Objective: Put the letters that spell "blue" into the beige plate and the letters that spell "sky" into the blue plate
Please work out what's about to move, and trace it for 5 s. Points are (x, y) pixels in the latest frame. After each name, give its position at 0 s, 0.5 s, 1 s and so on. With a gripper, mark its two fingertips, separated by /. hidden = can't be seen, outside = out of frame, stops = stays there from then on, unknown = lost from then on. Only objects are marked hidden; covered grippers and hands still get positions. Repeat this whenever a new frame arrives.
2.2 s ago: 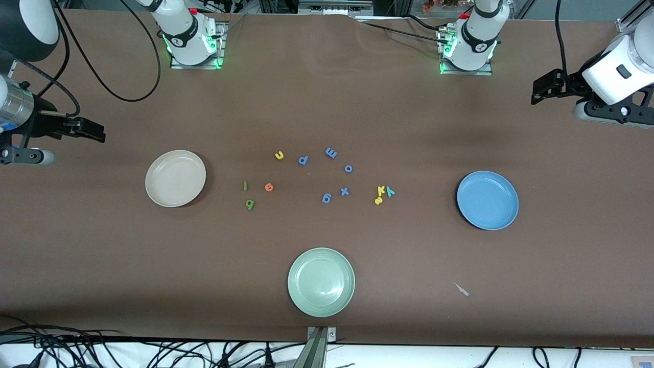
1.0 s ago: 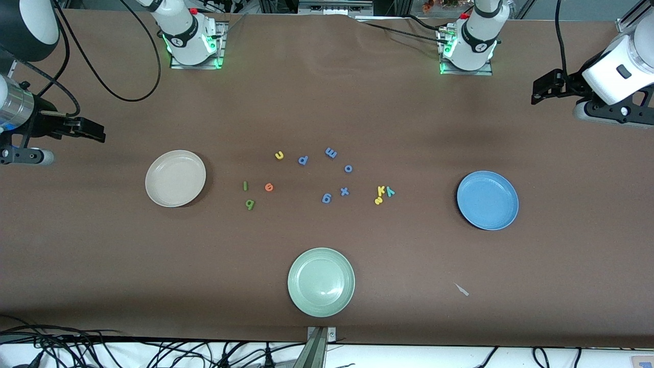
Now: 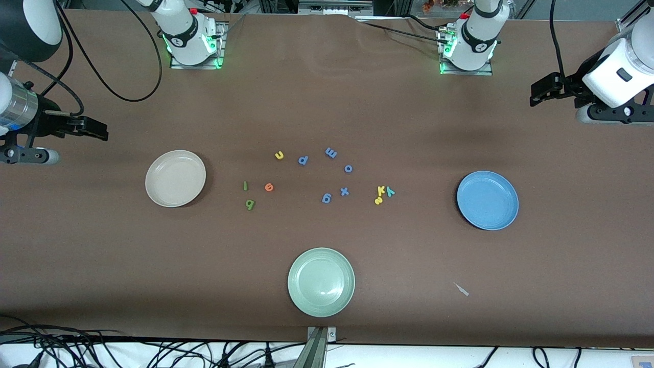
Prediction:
robot's right gripper: (67, 135)/(106, 137) (71, 134)/(110, 136) (71, 134)/(110, 136) (70, 139)/(109, 141) (72, 141)/(111, 143) (74, 142)/(113, 143) (74, 142)/(113, 143) (75, 142)/(114, 143) (76, 141)/(115, 142) (76, 141)/(115, 142) (85, 144)/(123, 144)

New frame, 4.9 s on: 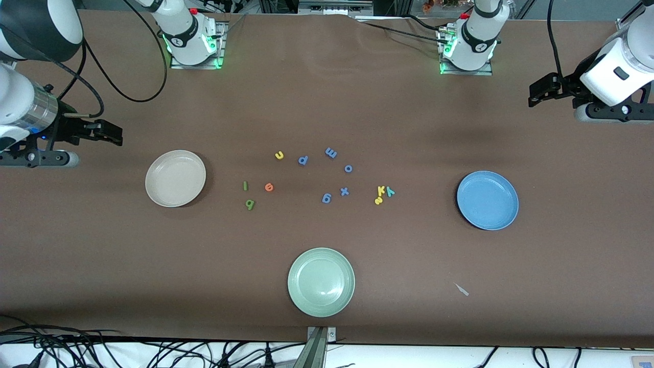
robot's left gripper: (531, 102)/(571, 104) (520, 102)/(561, 105) (470, 146)/(504, 152) (404, 171)/(433, 181) (387, 191)/(413, 199) (382, 196)/(404, 203) (386, 188)/(405, 194) (383, 184)/(402, 189) (384, 185)/(396, 189) (384, 188)/(396, 192) (386, 193)/(393, 195)
robot's right gripper: (81, 142)/(120, 143) (127, 168)/(162, 166) (194, 191)/(224, 194) (218, 201)/(245, 207) (232, 205)/(258, 211) (238, 202)/(261, 207) (245, 204)/(258, 207) (247, 207)/(255, 208) (210, 205)/(218, 204) (172, 190)/(180, 188) (168, 186)/(192, 180)

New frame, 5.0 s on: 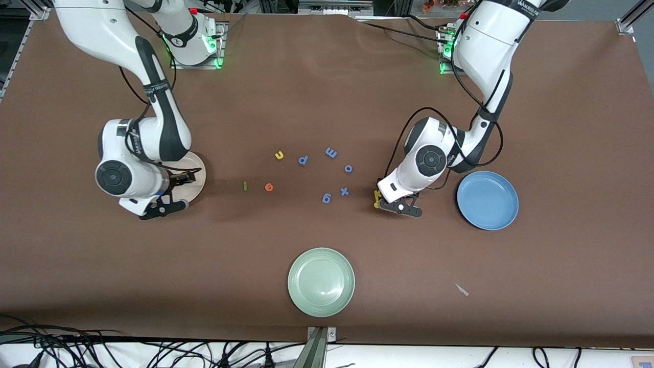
green letter l: (245, 186) (245, 186) (245, 186) (245, 186) (245, 186) hidden hidden hidden hidden (184, 182) (184, 182)
yellow letter k: (378, 194) (378, 194) (378, 194) (378, 194) (378, 194) (378, 194) (378, 194) (378, 194) hidden hidden (407, 202)
robot's left gripper: (386, 193)/(393, 195) (386, 193)/(393, 195) (407, 195)/(414, 197) (459, 200)/(465, 203) (461, 197)/(476, 206) (403, 185)/(422, 195) (370, 185)/(389, 191) (371, 188)/(389, 193) (371, 191)/(383, 195) (371, 193)/(378, 195) (397, 197)/(404, 200)
robot's right gripper: (166, 186)/(188, 180) (207, 184)/(234, 180) (230, 186)/(257, 184) (232, 183)/(257, 181) (240, 183)/(248, 182) (239, 186)/(242, 186) (188, 182)/(191, 181) (175, 176)/(188, 174) (213, 169)/(241, 169) (255, 159)/(281, 158) (269, 154)/(294, 149)

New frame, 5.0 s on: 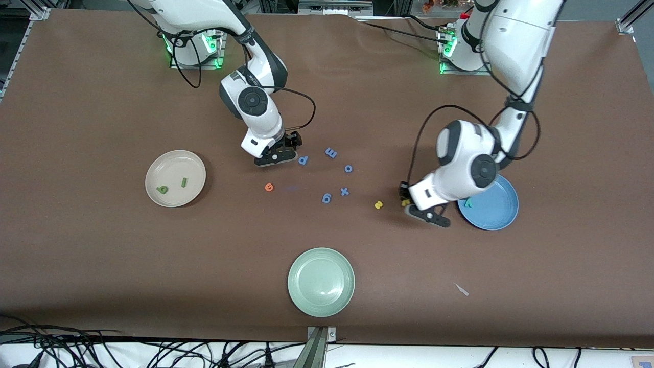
yellow letter k: (407, 202) (463, 207) (478, 210) stops
yellow letter s: (378, 204) (378, 204) (378, 204) (378, 204) hidden hidden hidden hidden hidden hidden (470, 189)
robot's left gripper: (400, 197)/(407, 200) (462, 203)/(469, 207) (475, 201)/(489, 210) (410, 194)/(428, 207) (367, 196)/(386, 206) (367, 202)/(385, 211) (372, 206)/(377, 209) (373, 207)/(377, 209) (432, 207)/(436, 210) (466, 189)/(470, 192) (460, 183)/(477, 194)
robot's right gripper: (269, 153)/(294, 148) (267, 154)/(290, 148) (271, 157)/(289, 151) (277, 157)/(285, 155) (271, 164)/(278, 161) (217, 181)/(224, 178) (167, 188)/(179, 182) (185, 192)/(212, 182) (222, 191)/(249, 187) (246, 188)/(273, 191) (255, 183)/(281, 187)

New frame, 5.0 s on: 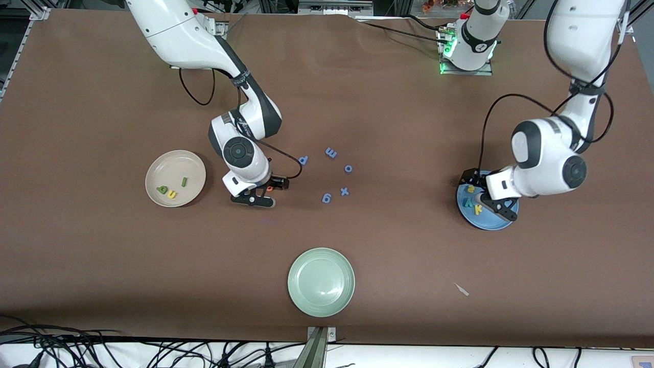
orange letter e: (269, 187) (269, 187) (268, 190) hidden hidden (183, 190) stops
robot's left gripper: (461, 182)/(478, 194) (494, 147)/(523, 167) (529, 88)/(566, 109) (529, 101)/(569, 115) (541, 105)/(584, 116) (534, 108)/(577, 115) (544, 112)/(585, 117) stops
robot's right gripper: (255, 183)/(280, 187) (262, 185)/(276, 187) (264, 188)/(271, 189) (223, 186)/(232, 186) (174, 183)/(182, 182) (161, 185)/(187, 182) (157, 180)/(188, 176) (147, 174)/(180, 169) (126, 151)/(161, 145) (83, 129)/(122, 126) (60, 118)/(100, 118)

